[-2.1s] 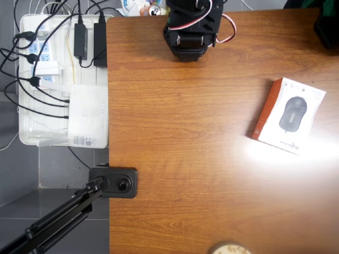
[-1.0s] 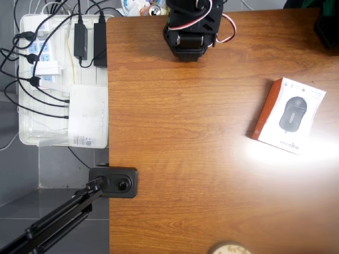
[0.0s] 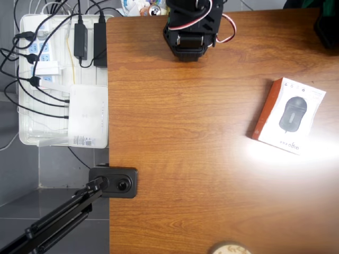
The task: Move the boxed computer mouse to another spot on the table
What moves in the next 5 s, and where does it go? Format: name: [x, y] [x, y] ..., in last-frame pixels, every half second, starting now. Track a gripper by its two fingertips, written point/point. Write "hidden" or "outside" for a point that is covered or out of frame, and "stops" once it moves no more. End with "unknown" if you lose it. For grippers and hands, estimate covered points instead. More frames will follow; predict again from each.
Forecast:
boxed computer mouse: [289, 116] [289, 116] [289, 116] [289, 116] [289, 116] [289, 116] [289, 116] [289, 116] [283, 124] [254, 165] [225, 206]
black robot gripper: outside outside outside outside outside [257, 101]/[333, 135] [264, 94]/[336, 126] [262, 92]/[327, 121] [253, 100]/[309, 130] [241, 138]/[277, 174] [228, 176]/[245, 218]

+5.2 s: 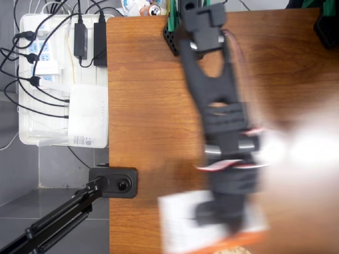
boxed computer mouse: [213, 222] [138, 144] [145, 128] [149, 135] [153, 135] stops
black robot gripper: [224, 192]/[233, 236] [155, 124]/[144, 164] [160, 108]/[149, 148] [160, 109]/[143, 160] [158, 129]/[143, 166] [157, 156]/[153, 162] outside outside outside outside outside

